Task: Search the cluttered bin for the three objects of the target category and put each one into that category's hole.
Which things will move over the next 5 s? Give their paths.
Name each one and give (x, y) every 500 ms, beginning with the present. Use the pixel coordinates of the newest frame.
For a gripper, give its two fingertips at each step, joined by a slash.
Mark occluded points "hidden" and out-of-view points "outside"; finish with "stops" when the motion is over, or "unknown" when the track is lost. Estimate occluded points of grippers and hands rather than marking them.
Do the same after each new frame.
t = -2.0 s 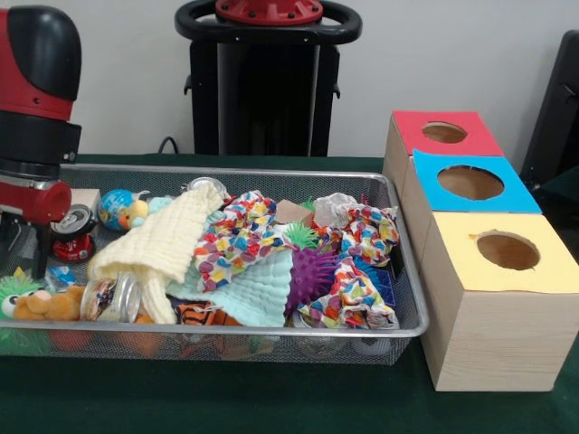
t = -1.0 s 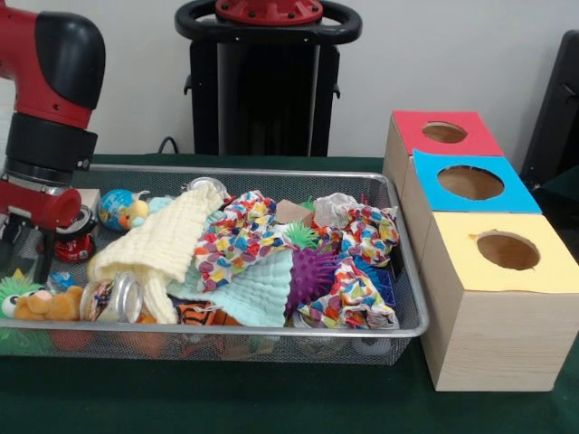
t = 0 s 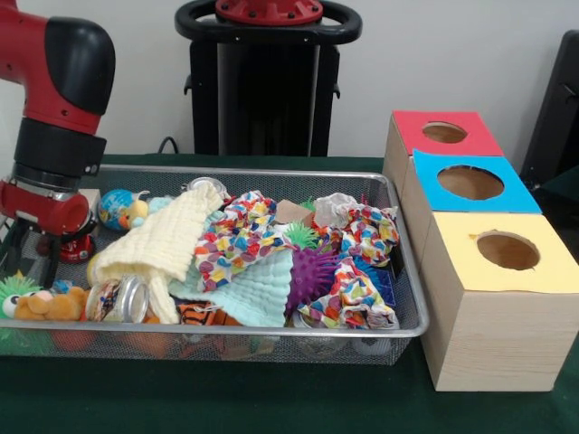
gripper: (38, 284)/(10, 273) (34, 278)/(33, 278) (34, 277)/(33, 277) (33, 275)/(32, 275) (42, 269)/(42, 269) (49, 271)/(36, 266) (54, 274)/(27, 263) (52, 274)/(25, 264) (50, 278)/(24, 268) (47, 282)/(23, 273) (42, 281)/(34, 278)

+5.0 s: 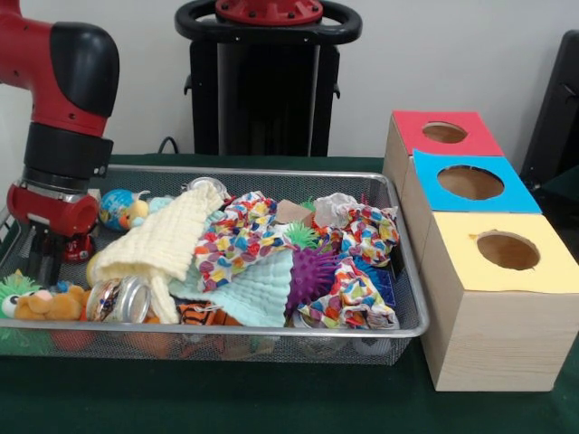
crushed clear plastic bottle with blue label: (43, 288) (48, 283) (56, 262) (62, 263) (63, 272) stops
crushed red soda can: (73, 234) (73, 234) (74, 234) (76, 232) (77, 231) (77, 231) (77, 231) (78, 233) (81, 238) (84, 242) (84, 242)
gripper: (42, 281)/(34, 278) (42, 280)/(35, 277) (52, 248)/(44, 245) (46, 200)/(46, 200) (42, 176)/(42, 176) (65, 179)/(36, 169) (71, 196)/(42, 186) (99, 229)/(73, 221) (91, 254)/(63, 246) (82, 266)/(54, 258) (84, 267)/(56, 259)

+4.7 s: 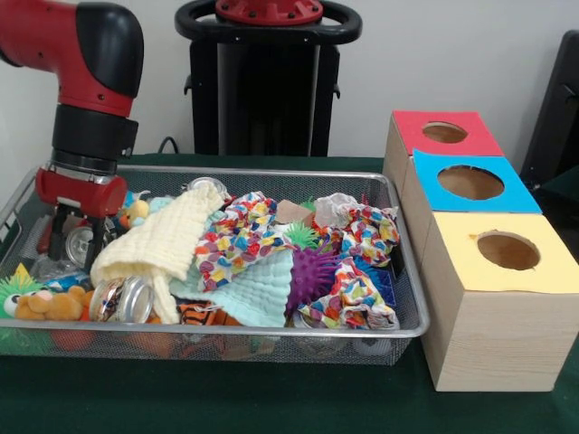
crushed clear plastic bottle with blue label: (61, 275) (61, 276) (58, 273) (53, 271) (59, 274) (63, 273) (81, 263) (81, 261) (81, 259) (53, 248) (49, 246)
crushed red soda can: (84, 242) (84, 242) (88, 241) hidden hidden hidden hidden hidden hidden (108, 231) (108, 231)
gripper: (83, 267)/(55, 259) (84, 267)/(56, 259) (65, 292)/(37, 284) (68, 309)/(39, 302) (73, 317)/(44, 310) (79, 308)/(49, 300) (94, 291)/(62, 283) (97, 288)/(66, 280) (91, 283)/(61, 276) (58, 254)/(54, 253) (55, 252)/(51, 251)

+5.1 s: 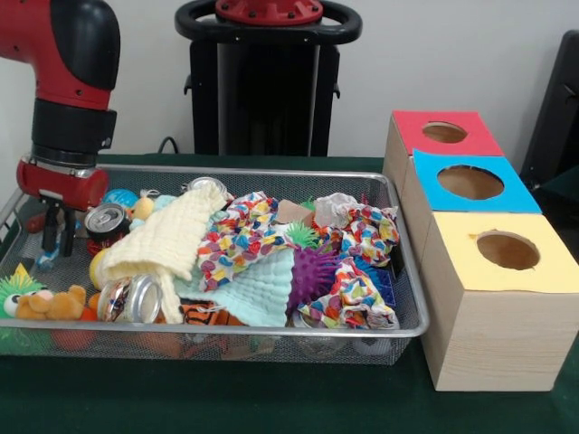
crushed clear plastic bottle with blue label: (49, 246) (51, 244) (51, 233) (61, 261) (63, 267) stops
gripper: (56, 252)/(51, 251) (58, 252)/(54, 250) (47, 227)/(47, 227) (34, 206)/(34, 206) (36, 200)/(36, 200) (65, 209)/(30, 200) (92, 224)/(58, 217) (117, 238)/(85, 232) (142, 248)/(110, 243) (138, 246)/(106, 241) (90, 227)/(57, 220)

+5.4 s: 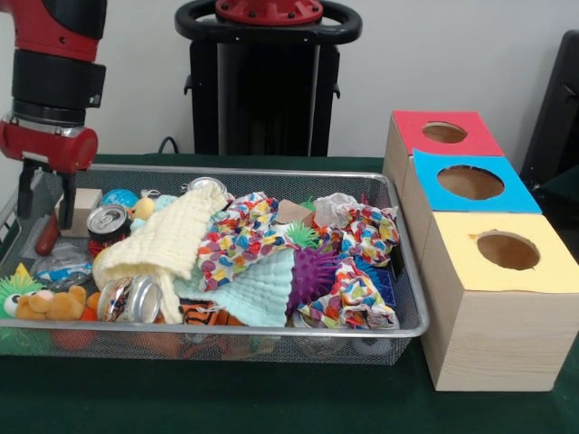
gripper: (55, 226)/(24, 218) (73, 240)/(43, 233) (89, 252)/(60, 245) (84, 255)/(55, 248) (84, 256)/(55, 250) (82, 258)/(53, 252) (71, 283)/(42, 276) (78, 304)/(48, 298) (88, 306)/(59, 300) (84, 294)/(53, 287) (83, 271)/(49, 263)

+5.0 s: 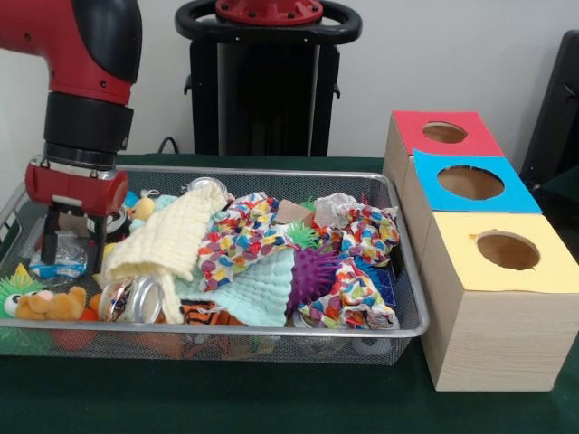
gripper: (84, 271)/(49, 264) (82, 271)/(49, 263) (75, 280)/(44, 273) (69, 278)/(39, 270) (70, 275)/(40, 267) (71, 275)/(41, 267) (66, 280)/(36, 270) (59, 282)/(30, 272) (55, 282)/(32, 274) (52, 279)/(51, 279) (65, 274)/(65, 274)

